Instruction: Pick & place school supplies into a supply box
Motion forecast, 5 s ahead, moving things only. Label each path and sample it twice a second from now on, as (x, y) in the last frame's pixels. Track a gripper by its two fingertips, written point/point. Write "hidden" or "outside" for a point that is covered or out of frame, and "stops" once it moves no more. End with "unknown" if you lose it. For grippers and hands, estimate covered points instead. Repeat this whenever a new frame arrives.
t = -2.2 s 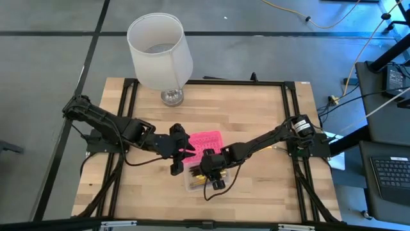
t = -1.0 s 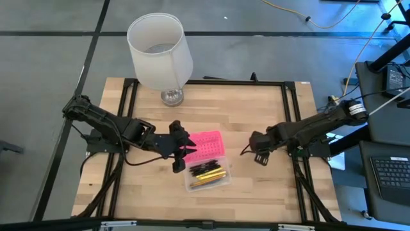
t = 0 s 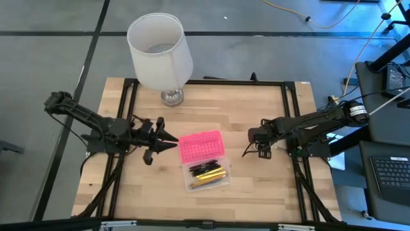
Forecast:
yellow-handled scissors: (267, 146) (267, 146) (267, 146) (267, 146) (263, 146) (248, 147) (227, 149) (204, 169) (205, 178) stops
robot's right gripper: (259, 147)/(260, 137) (259, 148)/(260, 139) (259, 150)/(260, 141) (259, 148)/(259, 144) (253, 145)/(253, 142) (244, 143)/(244, 139) (219, 145)/(219, 142) (194, 166)/(193, 162) (198, 175)/(197, 172) (199, 181)/(197, 175) (200, 178)/(199, 172)

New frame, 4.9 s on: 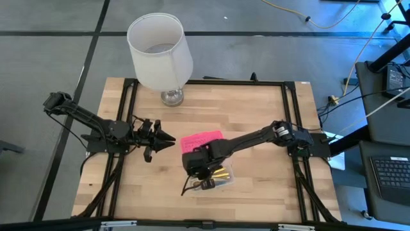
robot's left gripper: (176, 140)/(175, 144) (176, 141)/(175, 144) (176, 139)/(175, 142) (176, 135)/(176, 137) (182, 134)/(182, 136) (191, 124)/(191, 125) (193, 124)/(193, 124) (195, 129)/(195, 129) (197, 134)/(197, 134) (197, 137)/(197, 137) (202, 136)/(202, 136)
robot's right gripper: (199, 178)/(198, 173) (214, 171)/(214, 165) (229, 180)/(230, 174) (233, 185)/(233, 184) (233, 190)/(233, 190) (233, 190)/(233, 190) (230, 190)/(230, 190) (229, 190)/(229, 190) stops

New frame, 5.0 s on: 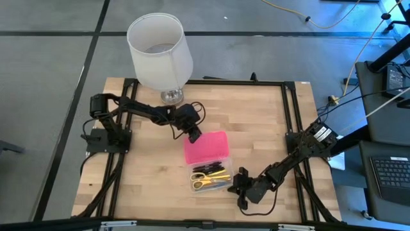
clear supply box with pink lid: (209, 162) (208, 165) (204, 167) (204, 171) (205, 174) (206, 177) (208, 181) (208, 182) (208, 182) (206, 182) (204, 182)
robot's left gripper: (202, 136)/(202, 136) (201, 141)/(201, 141) (201, 142)/(201, 142) (200, 152)/(200, 152) (200, 152)/(200, 152) (199, 164)/(199, 164) (204, 169)/(204, 169) (207, 174)/(207, 175) (210, 179)/(210, 179) (208, 181)/(208, 181) (204, 181)/(204, 181)
robot's right gripper: (226, 189)/(226, 189) (226, 189)/(226, 189) (226, 186)/(226, 186) (225, 185)/(225, 185) (225, 186)/(225, 186) (224, 185)/(224, 185) (224, 184)/(224, 184) (235, 181)/(235, 181) (241, 176)/(241, 176) (241, 176)/(241, 175) (238, 168)/(238, 168)

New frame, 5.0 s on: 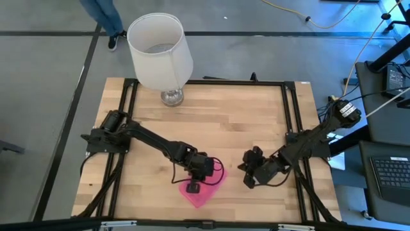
robot's left gripper: (204, 181)/(204, 181) (188, 180)/(188, 180) (180, 203)/(180, 203) (176, 193)/(176, 193) (182, 185)/(182, 185) (188, 173)/(188, 173) (183, 171)/(183, 171) (175, 163)/(175, 163) (150, 140)/(150, 140) (147, 139)/(147, 139) (152, 141)/(152, 141)
robot's right gripper: (238, 168)/(238, 168) (232, 161)/(232, 160) (229, 156)/(229, 156) (222, 164)/(222, 164) (226, 175)/(226, 175) (230, 184)/(230, 184) (229, 181)/(229, 181) (244, 170)/(243, 169) (263, 159)/(261, 157) (269, 154)/(267, 153) (275, 152)/(274, 150)

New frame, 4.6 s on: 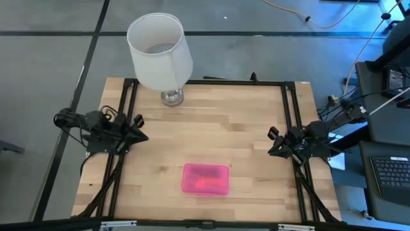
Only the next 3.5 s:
robot's left gripper: (148, 139)/(148, 139) (153, 141)/(153, 141) (159, 142)/(159, 142) stops

